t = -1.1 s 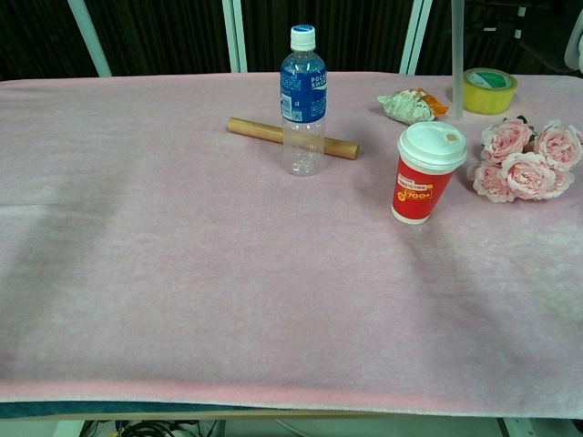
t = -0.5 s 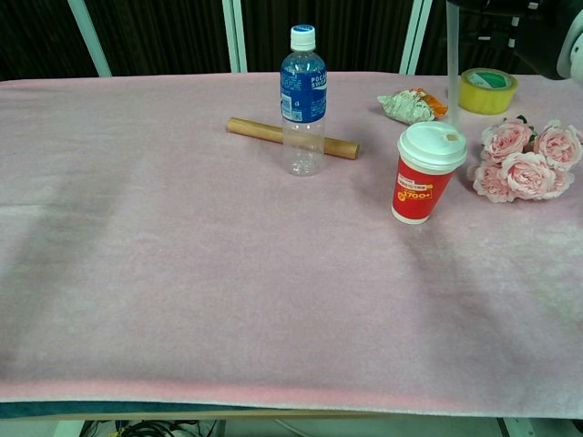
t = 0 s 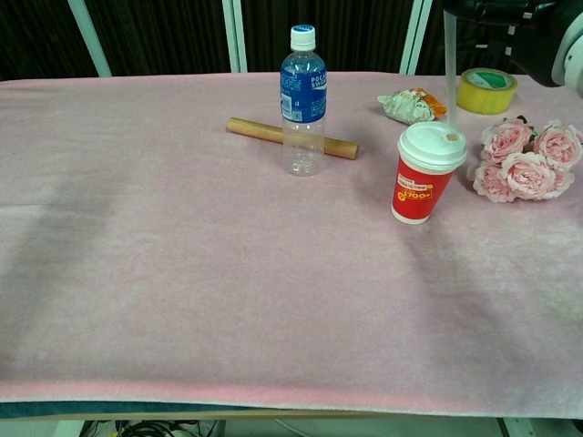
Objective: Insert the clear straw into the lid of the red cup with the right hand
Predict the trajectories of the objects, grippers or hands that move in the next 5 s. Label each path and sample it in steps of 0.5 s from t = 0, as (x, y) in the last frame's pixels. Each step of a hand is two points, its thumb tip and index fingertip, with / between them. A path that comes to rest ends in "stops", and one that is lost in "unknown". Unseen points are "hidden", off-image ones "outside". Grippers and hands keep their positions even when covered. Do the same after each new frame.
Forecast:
clear straw: (450, 42) (450, 48) (450, 49) (452, 55) (456, 63) (460, 70) (465, 79) (462, 93) (453, 105) (447, 117) (444, 128)
black robot hand: (443, 46)/(444, 5) (441, 55)/(443, 12) (440, 56)/(443, 13) (441, 62)/(446, 19) (443, 71)/(450, 28) (446, 79)/(455, 37) (449, 87)/(461, 45) (447, 100)/(461, 60) (439, 113)/(452, 76) (435, 123)/(447, 89) (435, 133)/(443, 101)

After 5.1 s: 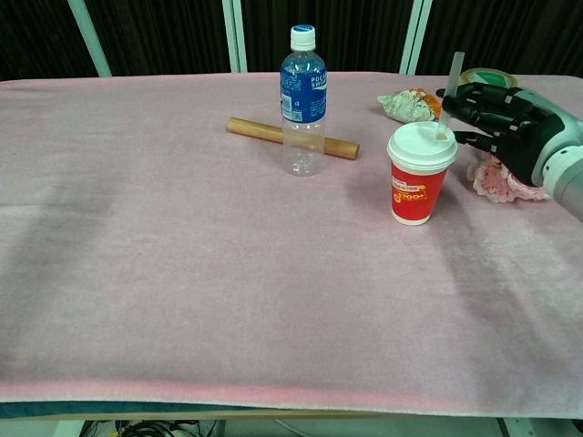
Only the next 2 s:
clear straw: (443, 130) (440, 140) (451, 147) stops
black robot hand: (435, 135)/(443, 104) (437, 147)/(441, 117) (446, 154)/(441, 129) (464, 137)/(447, 109) (492, 95)/(505, 66)

